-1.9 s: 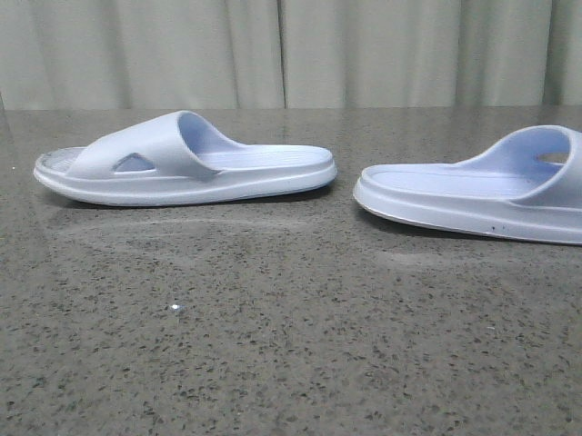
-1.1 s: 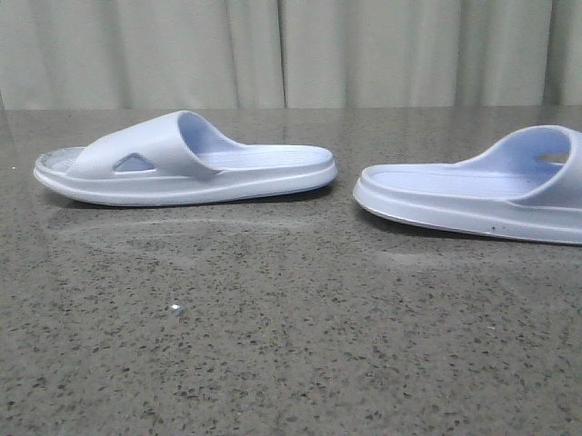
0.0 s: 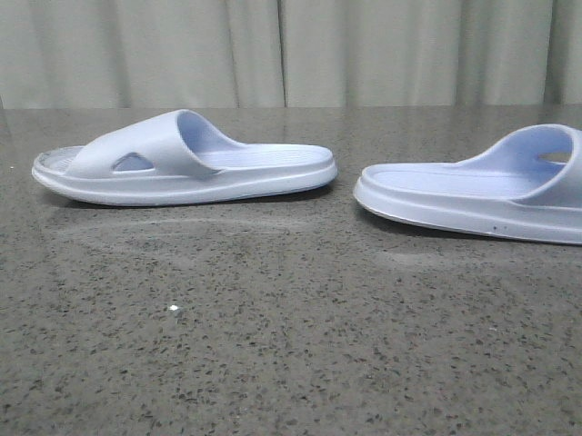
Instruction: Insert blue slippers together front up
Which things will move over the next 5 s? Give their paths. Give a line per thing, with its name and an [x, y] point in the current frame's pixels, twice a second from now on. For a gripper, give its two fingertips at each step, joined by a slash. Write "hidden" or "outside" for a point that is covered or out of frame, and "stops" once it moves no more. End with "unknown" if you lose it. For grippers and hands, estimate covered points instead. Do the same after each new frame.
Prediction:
pale blue slipper: [185, 166] [185, 166] [185, 166] [185, 166] [185, 166] [185, 166] [185, 166] [185, 166] [194, 165] stops
pale blue slipper: [522, 193] [522, 193] [522, 193] [522, 193] [522, 193] [513, 191] [507, 190] stops
left gripper: outside outside outside outside outside outside [54, 109]/[25, 132] [63, 134]/[36, 156] [74, 152]/[51, 174] [74, 152]/[50, 174] [78, 152]/[55, 176]

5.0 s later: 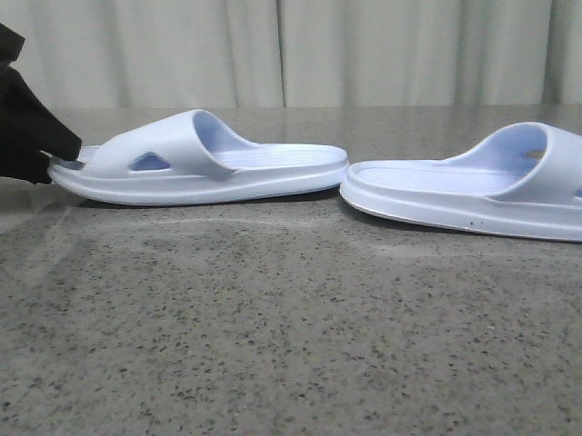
pale blue slipper: [198, 165] [200, 161] [163, 120] [125, 80] [144, 45] [176, 47] [196, 79] [178, 86] [169, 86] [182, 66] [192, 79]
pale blue slipper: [505, 190] [505, 190] [487, 120] [468, 50] [442, 18] [407, 37] [378, 76] [308, 85] [295, 83] [318, 56] [328, 63]
left gripper: [78, 152]/[55, 176] [87, 161]/[73, 179] outside outside [9, 13]/[1, 29] [47, 4]/[35, 23] [85, 2]/[73, 22] [90, 5]/[78, 26] [82, 7]/[70, 28] [77, 3]/[64, 22] [79, 31]/[65, 48]
right gripper: outside outside outside outside outside [546, 22]/[557, 45] [498, 74]/[510, 91] [405, 82]/[418, 94] [390, 75]/[403, 88] [407, 41]/[423, 74] [430, 21]/[446, 66]

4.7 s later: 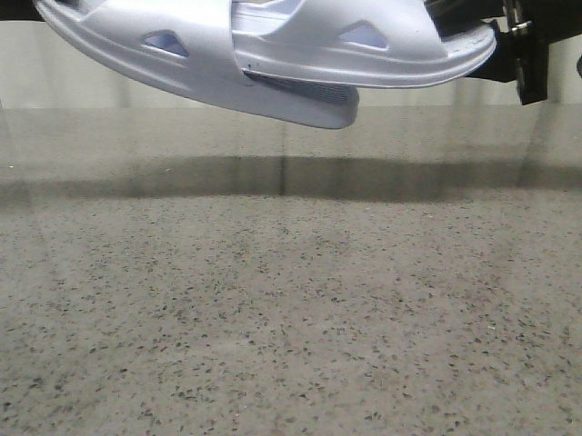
pale blue slipper: [193, 54] [192, 96] [192, 135] [194, 154] stops
pale blue slipper: [337, 38] [322, 80] [307, 112] [299, 108] stops
left gripper: [75, 0]/[62, 17] [81, 51]/[68, 69] [82, 87]/[68, 111] [72, 64]/[49, 111] outside outside outside outside outside outside outside
right gripper: [422, 20]/[440, 66] [435, 22]/[450, 65] [448, 23]/[461, 64] [459, 22]/[473, 64] outside outside outside outside outside outside outside

